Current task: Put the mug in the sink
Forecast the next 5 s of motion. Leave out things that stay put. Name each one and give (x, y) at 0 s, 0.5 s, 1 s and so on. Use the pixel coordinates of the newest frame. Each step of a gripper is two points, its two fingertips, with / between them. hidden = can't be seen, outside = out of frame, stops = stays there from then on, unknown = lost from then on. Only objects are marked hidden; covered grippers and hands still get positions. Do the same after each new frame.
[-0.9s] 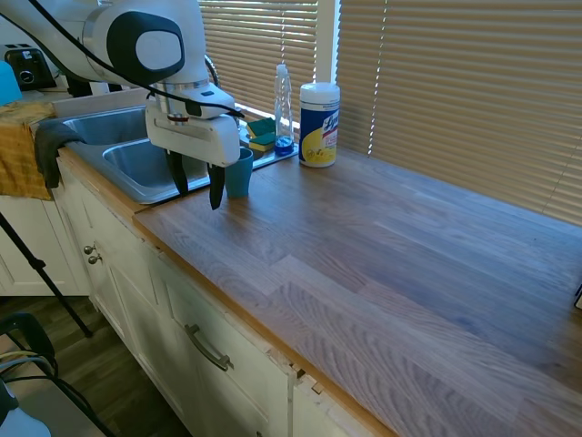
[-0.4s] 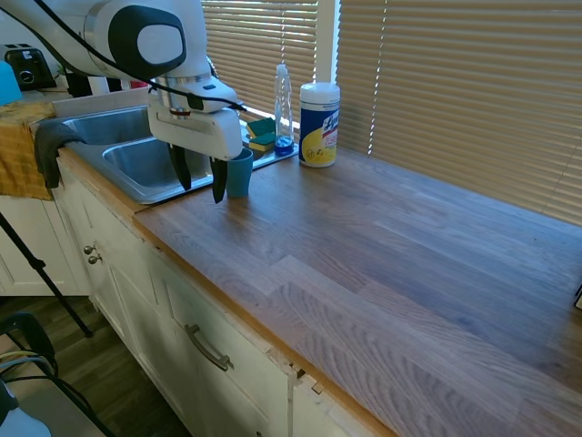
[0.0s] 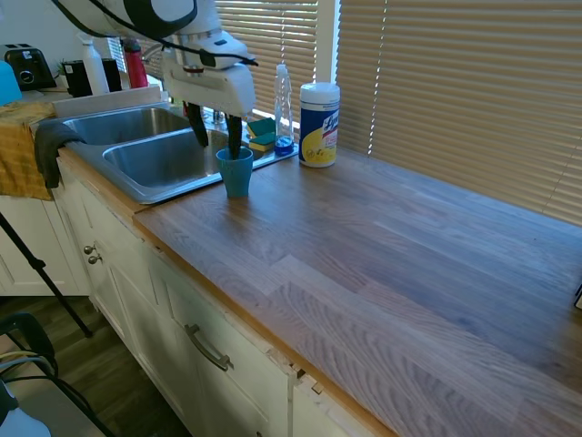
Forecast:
teal mug: (236, 172) (236, 172) (236, 172) (236, 172) (236, 172) (218, 156) (200, 140) (190, 138) (197, 163) (201, 187) hidden
robot gripper: (205, 147)/(235, 159) (227, 148)/(253, 159) (233, 165)/(258, 176) (237, 178)/(258, 188) (243, 183)/(253, 188) (226, 168)/(234, 172) (210, 152)/(216, 155) (201, 149)/(206, 151) (207, 172)/(211, 174) (209, 193)/(214, 195) (209, 202)/(214, 204)

